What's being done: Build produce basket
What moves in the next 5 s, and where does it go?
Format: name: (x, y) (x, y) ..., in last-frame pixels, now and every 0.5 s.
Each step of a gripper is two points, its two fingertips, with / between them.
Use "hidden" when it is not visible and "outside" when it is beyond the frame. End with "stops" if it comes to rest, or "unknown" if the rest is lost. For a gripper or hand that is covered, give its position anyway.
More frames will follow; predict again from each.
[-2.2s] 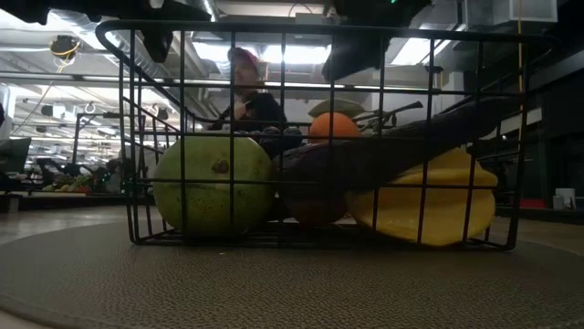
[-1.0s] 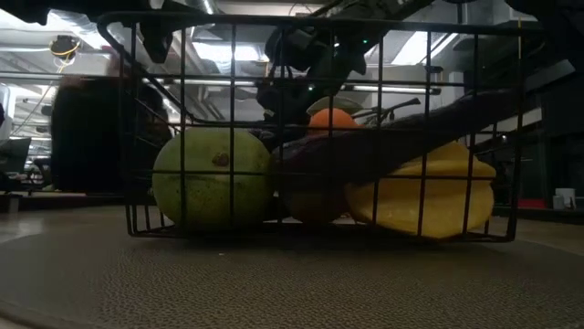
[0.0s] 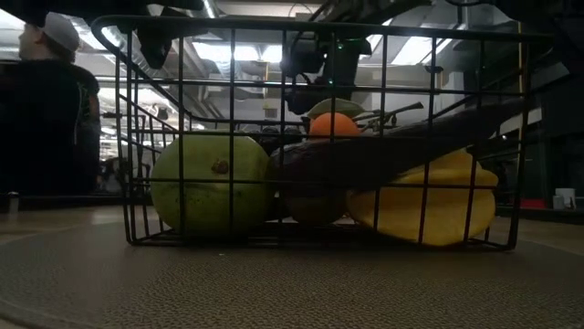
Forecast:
tangerine cluster with leaves: hidden hidden hidden hidden (332, 113) (347, 31) (347, 33) (296, 11) (269, 20) (255, 90) (269, 105)
robot's right gripper: (314, 161)/(323, 164) (318, 164)/(328, 169) (319, 177)/(329, 181) (337, 172)/(341, 174) (328, 94)/(332, 98) outside/(339, 8) outside/(342, 6) outside outside outside outside

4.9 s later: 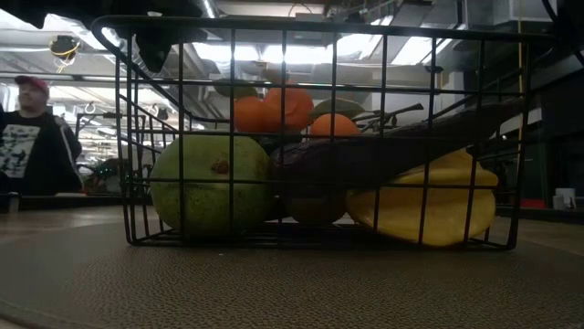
robot's left gripper: (207, 31)/(202, 12) (207, 30)/(203, 12) (207, 30)/(203, 11) (207, 30)/(203, 11) (207, 30)/(203, 11) (207, 30)/(203, 11) (209, 43)/(210, 27) (213, 51)/(216, 36) (226, 89)/(231, 78) (238, 127)/(243, 121) (244, 173)/(249, 165)
robot's right gripper: outside outside/(339, 17) outside outside/(395, 29) outside outside outside outside/(434, 8) outside/(430, 16) outside/(432, 26) (461, 15)/(434, 41)

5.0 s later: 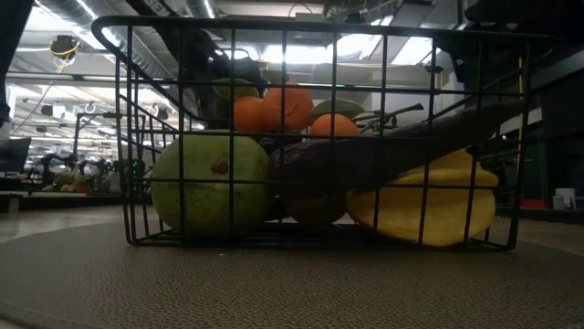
carrot with green leaves: hidden hidden hidden hidden hidden hidden (196, 126) (254, 13) (260, 6) (268, 16) (283, 65)
robot's left gripper: (244, 173)/(249, 165) (252, 185)/(253, 180) (245, 197)/(247, 196) (209, 202)/(211, 200) (196, 204)/(197, 203) (181, 192)/(182, 191) (197, 124)/(197, 121) (263, 17)/(260, 7) outside (284, 9)/outside (276, 27)/outside
robot's right gripper: (461, 15)/(434, 41) (462, 19)/(435, 44) (462, 20)/(436, 47) (467, 18)/(439, 45) (473, 22)/(443, 51) (473, 22)/(443, 51) (473, 23)/(444, 51) (472, 20)/(443, 49) (446, 36)/(428, 61) (447, 36)/(428, 61) (456, 30)/(436, 61)

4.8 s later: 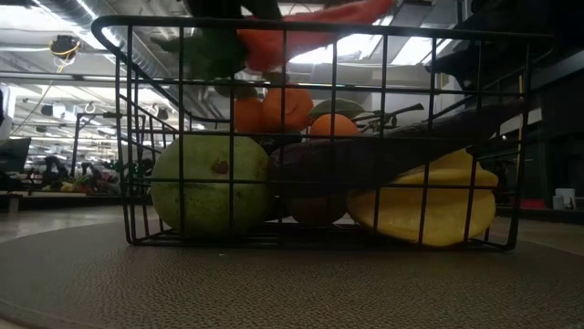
carrot with green leaves: (278, 38) (290, 106) stops
robot's left gripper: (282, 46)/(280, 15) (272, 21)/outside (241, 21)/outside outside outside outside outside (124, 32)/(96, 12) (126, 42)/(100, 25) (130, 74)/(107, 59) (130, 74)/(107, 59)
robot's right gripper: (449, 35)/(431, 63) (456, 28)/(436, 60) (455, 22)/(436, 56) outside/(443, 31) outside/(443, 33) (467, 0)/(443, 33) (468, 1)/(442, 31) (468, 5)/(443, 33) (467, 6)/(441, 32) (455, 40)/(437, 57) (464, 45)/(449, 61)

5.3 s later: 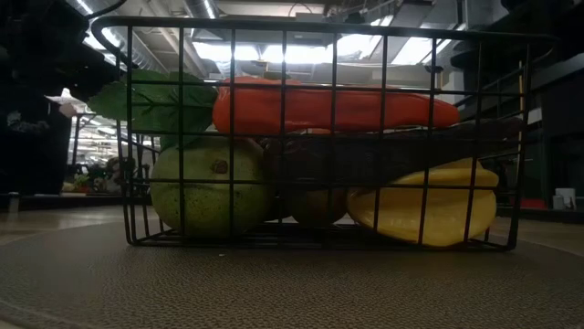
robot's right gripper: (464, 45)/(449, 61) (465, 43)/(450, 61) (473, 24)/(457, 43) (475, 50)/(456, 67) (478, 67)/(458, 82) (474, 71)/(455, 84) (479, 65)/(458, 80) stops

